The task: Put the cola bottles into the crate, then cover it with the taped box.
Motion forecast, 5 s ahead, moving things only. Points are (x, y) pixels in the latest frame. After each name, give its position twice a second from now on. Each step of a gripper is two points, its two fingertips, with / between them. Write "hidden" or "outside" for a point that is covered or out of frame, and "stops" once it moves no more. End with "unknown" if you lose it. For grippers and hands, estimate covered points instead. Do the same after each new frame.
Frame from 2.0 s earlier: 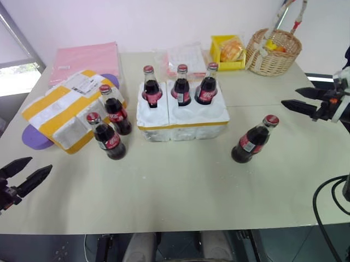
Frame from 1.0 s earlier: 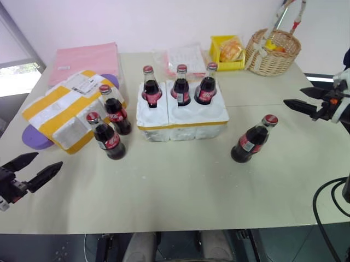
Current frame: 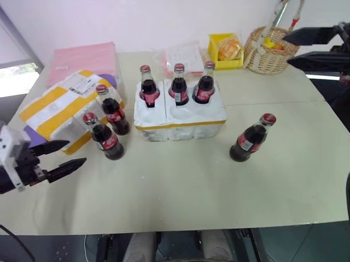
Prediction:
glass cola bottle: (106, 137) (106, 137) (106, 137) (104, 138) (129, 110) (167, 76) (185, 79) (184, 90) (183, 102) stops
left gripper: (70, 142)/(86, 159) (91, 135)/(106, 151) (102, 130)/(117, 144) (105, 133)/(119, 144) (130, 110)/(144, 124) (168, 72)/(182, 90) (189, 75)/(198, 91) (189, 84)/(197, 99) (189, 89)/(197, 108) (157, 67)/(170, 90) (90, 120)/(105, 141)
right gripper: (282, 38)/(287, 61) (256, 56)/(277, 86) (248, 62)/(272, 92) (250, 64)/(271, 94) (252, 68)/(271, 98) (251, 71)/(264, 101) (246, 69)/(254, 98) (248, 74)/(249, 100) (248, 75)/(249, 102) (247, 76)/(248, 103) (243, 78)/(245, 104)

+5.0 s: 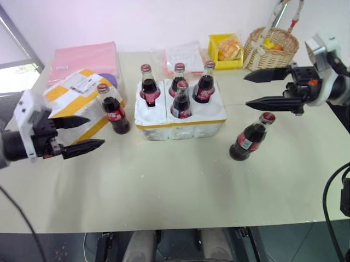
glass cola bottle: (116, 111) (116, 111) (116, 111) (116, 111) (116, 111) (118, 79) (148, 78) (150, 94) (149, 100) (150, 104) (150, 104)
left gripper: (90, 120)/(105, 141) (80, 104)/(105, 113) (95, 110)/(116, 121) (111, 108)/(132, 116) (117, 100)/(133, 109) (124, 73)/(139, 83) (154, 73)/(167, 86) (156, 92)/(167, 104) (151, 96)/(163, 110) (140, 97)/(152, 113) (136, 94)/(143, 116)
right gripper: (243, 78)/(245, 104) (242, 78)/(243, 103) (242, 77)/(242, 102) (243, 77)/(243, 101) (243, 76)/(242, 100) (243, 79)/(244, 103) (242, 80)/(243, 104) (244, 81)/(244, 105) (241, 79)/(241, 103) (245, 75)/(245, 100) (262, 75)/(262, 101)

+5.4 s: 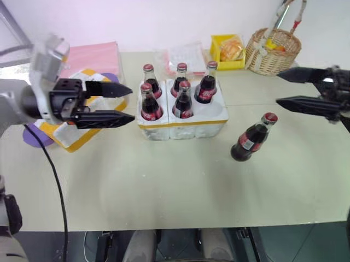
glass cola bottle: (252, 139) (252, 139) (252, 139) (253, 138) (255, 136) (241, 109) (224, 75) (208, 94) (209, 100) stops
left gripper: (133, 91)/(135, 118) (137, 91)/(139, 116) (140, 90)/(142, 114) (141, 90)/(143, 115) (142, 91)/(144, 116) (142, 96)/(145, 122) (141, 98)/(145, 124) (137, 98)/(143, 124) (106, 103)/(119, 127) (35, 143)/(56, 157) (28, 144)/(43, 156)
right gripper: (277, 75)/(275, 101) (286, 118)/(276, 137) (268, 136)/(256, 150) (259, 136)/(247, 148) (253, 135)/(242, 142) (239, 109)/(228, 119) (221, 77)/(211, 90) (207, 91)/(200, 106) (228, 87)/(221, 107) (251, 69)/(249, 95) (254, 57)/(256, 86)

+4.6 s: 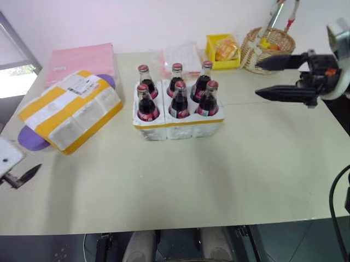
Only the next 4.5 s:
white foam box with yellow tape and purple handles: (73, 110) (73, 110) (74, 110) (75, 108) (77, 101) (100, 83) (148, 53) (174, 62) (178, 78) (178, 85)
left gripper: (20, 153)/(42, 164) (30, 142)/(44, 154) (41, 132)/(49, 144) (45, 125)/(52, 135) (44, 118)/(48, 125) (57, 95)/(61, 103) (91, 58)/(93, 67) (115, 61)/(116, 69) (124, 76)/(126, 84) (126, 86)/(127, 93)
right gripper: (255, 65)/(255, 92) (254, 55)/(257, 84) (254, 49)/(258, 80) (256, 51)/(259, 82) (255, 54)/(256, 85) (256, 59)/(255, 88) (260, 64)/(257, 90) (263, 65)/(259, 90) (266, 64)/(261, 89) (266, 66)/(260, 90)

